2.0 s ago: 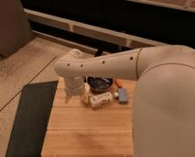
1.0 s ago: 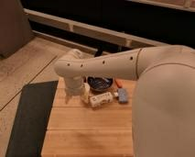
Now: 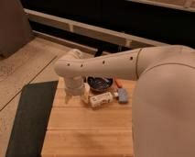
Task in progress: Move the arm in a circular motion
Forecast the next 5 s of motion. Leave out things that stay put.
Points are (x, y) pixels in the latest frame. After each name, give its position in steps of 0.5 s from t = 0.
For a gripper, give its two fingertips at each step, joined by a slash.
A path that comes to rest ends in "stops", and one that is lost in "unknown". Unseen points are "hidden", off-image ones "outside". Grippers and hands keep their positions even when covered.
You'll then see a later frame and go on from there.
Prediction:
robot's right gripper: (68, 103)/(87, 101) (68, 103)/(87, 101) (78, 95)/(96, 96) (96, 80)/(112, 84) (102, 69)/(118, 70) (83, 67)/(98, 64) (62, 77)/(78, 72) (65, 82)/(81, 80) (82, 82)/(99, 83) (97, 74)/(113, 75) (87, 69)/(103, 65)

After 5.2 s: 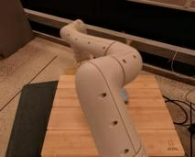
robot's right gripper: (80, 72)/(95, 66) (65, 82)/(80, 76) (73, 88)/(89, 84) (91, 86)/(107, 86) (99, 71)/(114, 70) (85, 65)/(100, 61) (62, 74)/(76, 67) (58, 86)/(74, 79) (81, 85)/(97, 82) (98, 78)/(114, 75) (92, 68)/(107, 63)

